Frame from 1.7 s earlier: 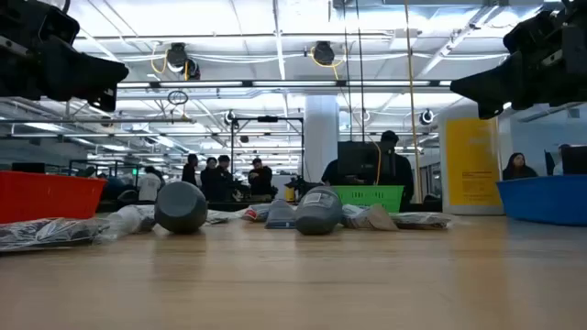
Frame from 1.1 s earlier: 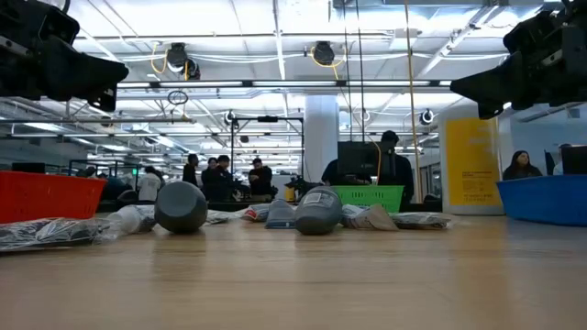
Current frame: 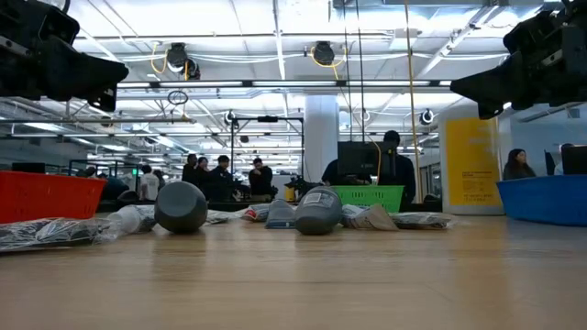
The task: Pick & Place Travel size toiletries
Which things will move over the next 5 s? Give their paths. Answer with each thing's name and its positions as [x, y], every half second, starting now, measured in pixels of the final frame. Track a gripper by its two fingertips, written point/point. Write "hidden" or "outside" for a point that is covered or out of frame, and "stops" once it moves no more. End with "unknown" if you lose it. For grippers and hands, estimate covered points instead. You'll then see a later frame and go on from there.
black plastic-wrapped toiletry: [418, 220] [418, 220] [418, 220] [418, 220] [414, 215] [465, 172] [556, 106] [576, 147] [565, 167] hidden hidden
robot's left gripper: [127, 69]/[124, 67] [127, 69]/[124, 67] [127, 69]/[124, 67] [127, 68]/[124, 67] [127, 68]/[124, 66] [127, 65]/[124, 63] [128, 59]/[124, 56] [128, 58]/[124, 56] [128, 58]/[124, 56] [128, 59]/[124, 56] [128, 49]/[125, 45]
robot's right gripper: [454, 99]/[454, 99] [456, 28]/[456, 28] [425, 121]/[413, 126] [436, 206]/[403, 198] [408, 213]/[401, 206] [398, 110]/[398, 110] [528, 74]/[528, 74] [552, 119]/[552, 119] [543, 143]/[543, 146] [520, 144]/[519, 144] [389, 111]/[388, 113]

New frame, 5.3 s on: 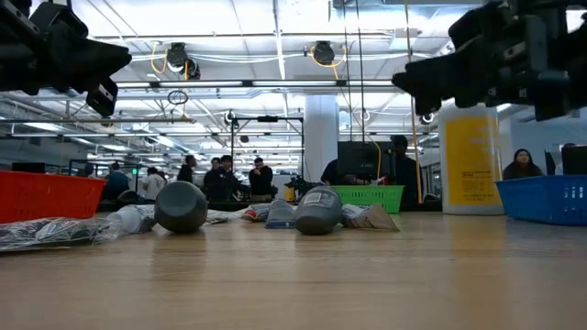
white plastic-wrapped bottle: [134, 219] [134, 219] [134, 219] [136, 219] [140, 217] [117, 197] [57, 153] [11, 126] [21, 162] [22, 171] hidden
dark gray bottle: [181, 207] [181, 207] [181, 207] [195, 207] [222, 207] [228, 207] stops
robot's left gripper: [132, 55]/[129, 51] [167, 60]/[165, 57] [215, 83]/[213, 73] [147, 184]/[173, 168] [133, 231]/[158, 227] [172, 194]/[174, 193] [110, 118]/[111, 117] [8, 135]/[11, 136] [5, 163]/[9, 164] [2, 170]/[7, 173] [45, 143]/[61, 152]
robot's right gripper: [399, 65]/[389, 74] [351, 136]/[347, 140] [356, 165]/[354, 166] [368, 207]/[372, 200] stops

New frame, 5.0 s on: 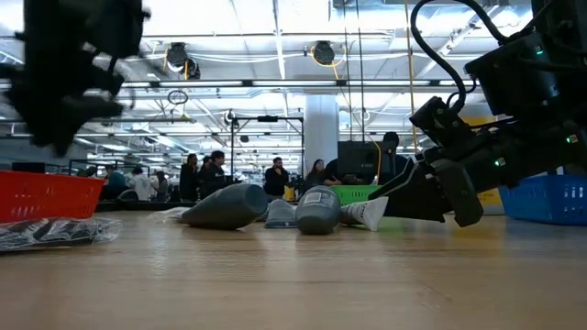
gray bottle with white label: [318, 210] [318, 210] [318, 210] [318, 210] [318, 210] [323, 211] [324, 187] [321, 126] [367, 160] [383, 181] [383, 185]
white tube: [362, 214] [362, 214] [362, 214] [362, 214] [362, 214] [375, 214] stops
robot's left gripper: [45, 143]/[61, 152] [224, 118]/[236, 114] [231, 190]/[245, 187] [233, 194]/[246, 191] [231, 193]/[243, 191] [232, 193]/[245, 191] [233, 193]/[246, 191] [233, 194]/[246, 192] [230, 198]/[243, 196] stops
robot's right gripper: [370, 206]/[373, 198] [370, 159]/[376, 156] [369, 103]/[366, 117] [312, 159]/[317, 173] [324, 176]/[295, 175] [345, 201]/[308, 195] [336, 209]/[319, 206] [331, 131]/[334, 125] [375, 160]/[375, 152] [377, 189]/[371, 178] [376, 188]/[371, 175]

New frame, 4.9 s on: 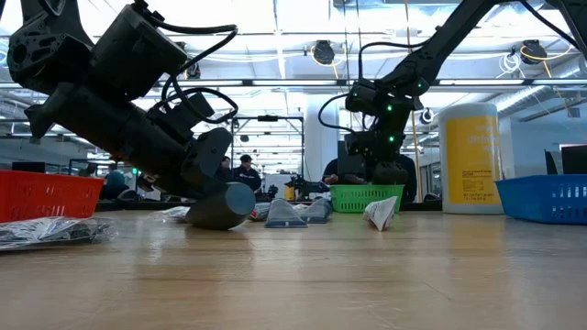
gray bottle with white label: [385, 182] [374, 198] hidden hidden hidden hidden hidden hidden hidden hidden hidden
white tube: [380, 214] [380, 214] [380, 214] [380, 213] [397, 211] [419, 214] [426, 217] [420, 217] [410, 216] [400, 216] [396, 215]
robot's left gripper: [228, 198]/[241, 197] [228, 198]/[241, 196] [228, 198]/[241, 196] [231, 195]/[244, 191] [232, 196]/[245, 192] [232, 196]/[245, 192] [232, 196]/[245, 192] [232, 196]/[245, 192] [233, 195]/[246, 191] [249, 170]/[261, 165] [261, 171]/[272, 165]
robot's right gripper: [375, 187]/[370, 176] [359, 148]/[358, 132] [313, 103]/[318, 112] [347, 172]/[366, 176] [355, 216]/[375, 213] [372, 216]/[380, 212] [387, 148]/[393, 152] [399, 196]/[416, 212] [370, 214]/[371, 213] [339, 153]/[339, 153] [432, 211]/[414, 207]

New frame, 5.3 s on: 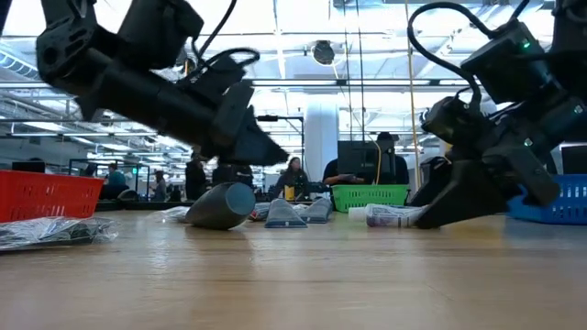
white tube: [396, 215] [369, 172] [361, 142] [359, 126] [355, 116] [343, 129] [226, 127] [75, 128] [57, 150] [46, 167] hidden
robot's left gripper: [279, 159]/[288, 155] [327, 108]/[330, 111] [330, 115]/[335, 111] [336, 100]/[338, 93] [337, 97]/[338, 90] [331, 109]/[332, 108] [218, 108]/[218, 107] [51, 95]/[51, 92] [48, 140]/[51, 145] [47, 148]/[52, 152] [10, 149]/[24, 159]
robot's right gripper: [416, 219]/[405, 215] [378, 177]/[377, 177] [369, 147]/[367, 147] [357, 123]/[356, 124] [353, 118]/[351, 119] [354, 115]/[350, 120] [360, 149]/[358, 153] [357, 162]/[355, 165] stops

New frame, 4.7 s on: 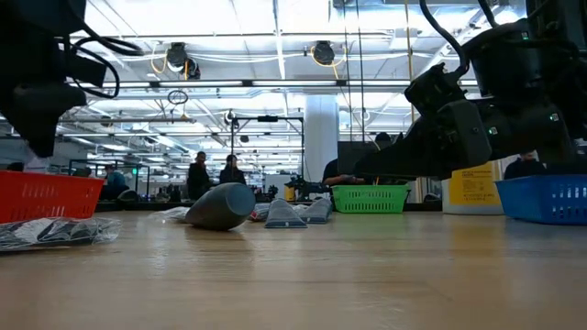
gray tube: [283, 214] [283, 214] [283, 214] [283, 214] [283, 214] [281, 214] [276, 215] [272, 215] stops
gray tube: [316, 211] [316, 211] [316, 211] [316, 211] [316, 211] [315, 211] [313, 211] [311, 212] [328, 211] [337, 211] [328, 210]
robot's left gripper: [35, 148]/[41, 153] [14, 128]/[30, 137] [195, 121]/[209, 115] [226, 185]/[237, 182] [199, 194]/[215, 196] [194, 196]/[209, 198] stops
robot's right gripper: [358, 165]/[355, 167] [357, 165]/[356, 168] [359, 168]/[357, 171] [327, 149]/[325, 157] [271, 159]/[292, 156] [319, 199]/[345, 196] [309, 196]/[334, 202] [309, 219]/[327, 216] [327, 173]/[337, 168] [330, 197]/[355, 194] [329, 225]/[345, 219]

